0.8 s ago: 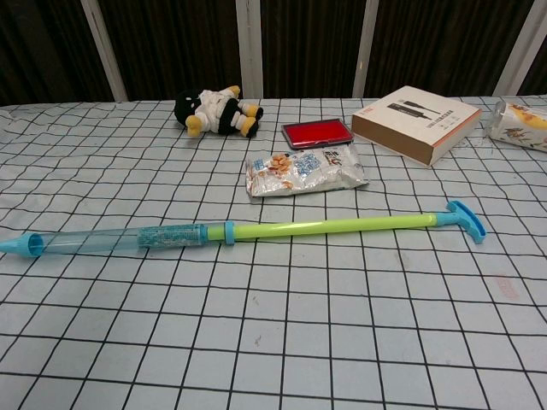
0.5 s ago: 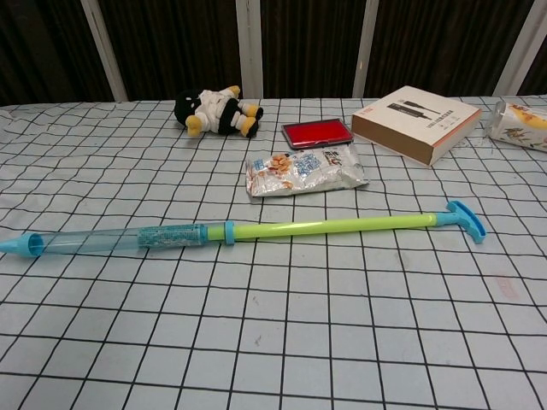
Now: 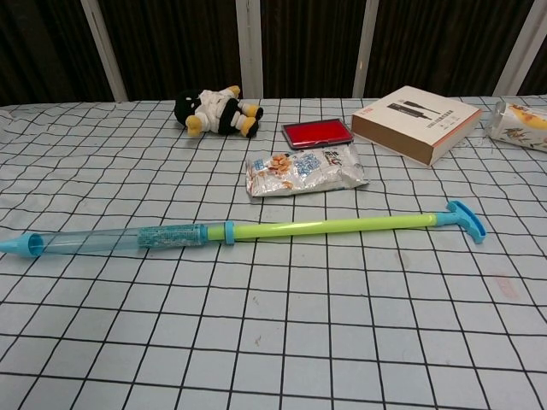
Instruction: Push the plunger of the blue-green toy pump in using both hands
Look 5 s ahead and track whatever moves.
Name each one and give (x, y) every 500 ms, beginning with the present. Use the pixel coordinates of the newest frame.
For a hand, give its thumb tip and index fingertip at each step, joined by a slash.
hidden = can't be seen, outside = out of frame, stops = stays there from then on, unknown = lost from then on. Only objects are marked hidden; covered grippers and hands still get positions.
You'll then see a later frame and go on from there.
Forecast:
blue-green toy pump: (240, 231) (240, 231) (240, 231) (240, 231) (240, 231) (241, 231) (244, 232) (267, 230) (294, 223) (304, 222) (304, 223)
left robot hand: outside outside outside outside outside outside outside outside (0, 214)/(3, 179) (27, 211)/(37, 176) (57, 225)/(72, 193)
right robot hand: outside outside (545, 195)/(511, 156) (483, 215)/(460, 181) (445, 231)/(431, 201) (437, 234)/(428, 212) (435, 234)/(432, 219) (458, 231)/(455, 217) (480, 225)/(477, 211) (485, 227)/(482, 212) (485, 230)/(483, 215)

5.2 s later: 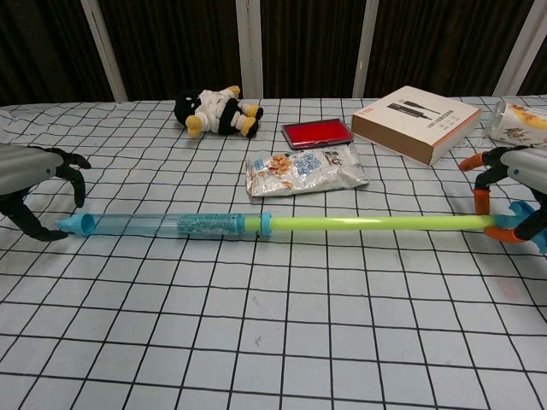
blue-green toy pump: (304, 223) (305, 224) (299, 222) (294, 216) (295, 208) (291, 209) (287, 216) (281, 223) (280, 237) (281, 254) (281, 254)
left robot hand: (66, 235)/(79, 205) (89, 238)/(98, 217) (88, 235)/(95, 217) (94, 233)/(100, 216) (107, 228)/(113, 212) (119, 226)/(124, 209) (132, 236)/(138, 218) (138, 238)/(144, 218) (130, 247)/(148, 202) (118, 257)/(154, 176) outside
right robot hand: (485, 231)/(483, 215) (487, 231)/(485, 215) (479, 229)/(476, 214) (463, 223)/(461, 207) (452, 214)/(450, 197) (432, 217)/(429, 200) (413, 222)/(411, 204) (394, 233)/(393, 215) (403, 236)/(388, 197) (424, 237)/(386, 166) outside

